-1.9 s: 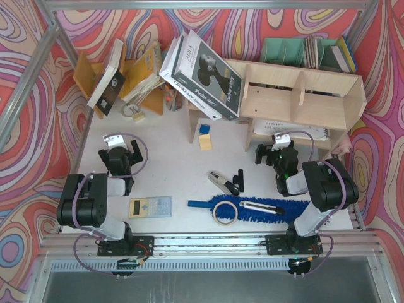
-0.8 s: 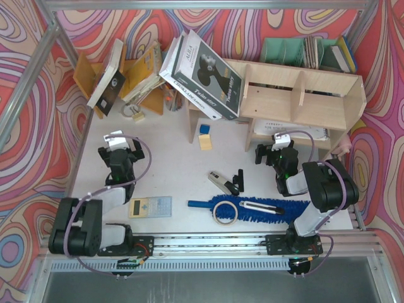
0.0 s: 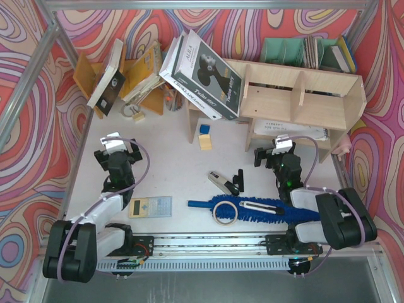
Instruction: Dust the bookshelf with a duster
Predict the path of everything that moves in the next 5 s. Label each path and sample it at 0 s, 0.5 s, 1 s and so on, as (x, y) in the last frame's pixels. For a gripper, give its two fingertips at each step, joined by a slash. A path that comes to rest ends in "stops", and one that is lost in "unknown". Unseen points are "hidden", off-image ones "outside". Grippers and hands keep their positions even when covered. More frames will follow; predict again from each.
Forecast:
beige tape ring: (225, 213) (225, 213) (225, 213) (225, 213) (225, 213) (225, 213) (225, 213) (225, 213) (225, 213) (224, 212) (218, 206)
robot's left gripper: (109, 152)/(131, 145) (106, 157)/(127, 147) (103, 160)/(121, 146) (107, 161)/(122, 145) (118, 169)/(135, 154) (122, 174)/(140, 160) (122, 169)/(142, 159) stops
robot's right gripper: (256, 149)/(276, 145) (254, 154)/(275, 149) (251, 149)/(271, 142) (244, 151)/(261, 145) (223, 184)/(236, 177) (219, 201)/(228, 196) (222, 203)/(228, 199) (225, 204)/(231, 201) (226, 206)/(233, 202) (228, 205)/(232, 203) (225, 202)/(229, 200)

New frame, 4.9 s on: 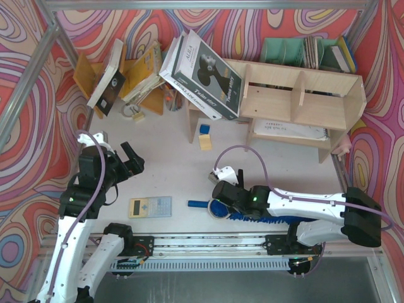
beige tape ring: (219, 208) (210, 196) (193, 189) (177, 181) (183, 187) (187, 189) stops
robot's right gripper: (226, 203)/(230, 201) (215, 193)/(219, 191) (193, 187)/(196, 185) (190, 184)/(196, 181) (217, 186)/(228, 185) (253, 197)/(268, 207) (258, 198)/(271, 211) (254, 198)/(265, 212) (256, 201)/(265, 213) stops

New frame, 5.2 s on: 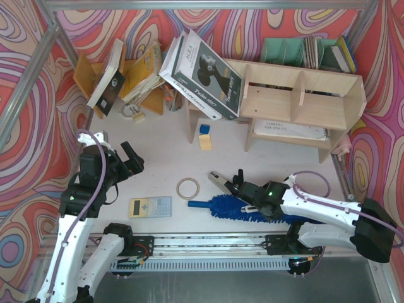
white and black utility knife: (263, 206) (263, 203) (263, 201) (263, 199) (264, 199) (268, 195) (272, 191) (273, 186) (272, 181) (270, 183) (270, 184)
robot's right gripper: (257, 200)/(266, 211) (259, 202)/(266, 210) (261, 198)/(265, 204) (260, 196)/(267, 204) (259, 199)/(266, 205) (259, 198)/(264, 202) (264, 191)/(268, 195) (270, 178)/(274, 183) (268, 176)/(273, 183) (265, 167)/(276, 183) (256, 176)/(271, 193)

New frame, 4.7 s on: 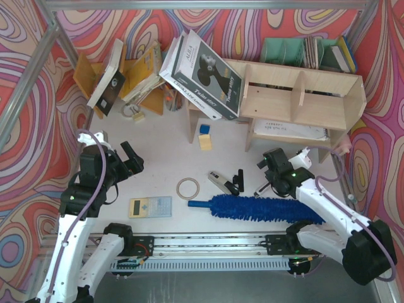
blue microfiber duster: (259, 209) (259, 209) (259, 209) (258, 208) (255, 204) (253, 202) (254, 198) (255, 193) (255, 188) (256, 184) (256, 179)
robot's left gripper: (120, 169)/(142, 160) (119, 169)/(141, 160) (119, 169)/(141, 160) (119, 169)/(141, 160) (119, 169)/(141, 160) (127, 175)/(145, 163) (162, 182)/(182, 178) (188, 192)/(207, 201) (197, 198)/(212, 210) (198, 201)/(209, 211) (202, 201)/(209, 207)
robot's right gripper: (262, 166)/(276, 183) (255, 186)/(270, 203) (258, 201)/(272, 219) (257, 202)/(269, 216) (261, 202)/(265, 207) (262, 201)/(262, 201) (262, 194)/(262, 194) (264, 190)/(264, 190) (264, 184)/(265, 184) (264, 182)/(264, 182) (263, 179)/(264, 180)

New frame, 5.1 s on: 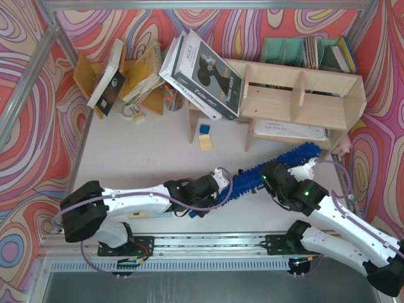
blue microfiber duster: (256, 178) (255, 180) (241, 185) (247, 180) (253, 177) (258, 176) (261, 175) (263, 173) (262, 172) (260, 173) (264, 176)
robot's left gripper: (205, 206)/(209, 210) (205, 207)/(208, 212) (209, 202)/(213, 207) (208, 198)/(213, 204) (212, 200)/(217, 206) (214, 202)/(219, 208) (211, 197)/(222, 211) (216, 205)/(220, 210) (216, 205)/(220, 210) (210, 205)/(214, 210) (219, 204)/(223, 210)
robot's right gripper: (262, 176)/(262, 176) (263, 175)/(263, 176) (265, 164)/(274, 178) (259, 162)/(272, 177) (252, 167)/(261, 178) (256, 167)/(258, 170) (256, 167)/(258, 170) (257, 165)/(259, 168) (258, 163)/(263, 171) (266, 141)/(282, 156) (284, 112)/(308, 123)

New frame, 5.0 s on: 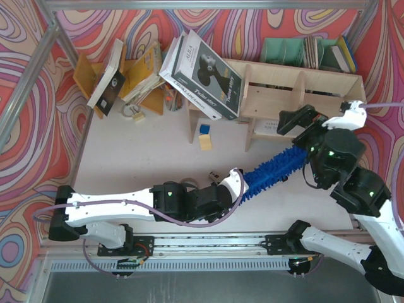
blue microfiber duster: (264, 176) (268, 135) (211, 89) (208, 90) (213, 92) (217, 94) (213, 92) (219, 101) (223, 106) (222, 105) (219, 101)
robot's left gripper: (219, 204)/(223, 210) (222, 185)/(227, 190) (185, 160)/(192, 162) (179, 151)/(186, 153) (184, 149)/(190, 151) (205, 163)/(212, 165) (214, 156)/(221, 155) (221, 167)/(229, 167) (225, 168)/(232, 167) (223, 166)/(230, 165) (222, 162)/(229, 162)
robot's right gripper: (283, 112)/(308, 123) (297, 98)/(324, 108) (282, 109)/(309, 117) (275, 113)/(301, 120) (274, 115)/(300, 122) (274, 117)/(300, 125) (275, 120)/(301, 127) (275, 123)/(301, 129) (268, 144)/(293, 142) stops

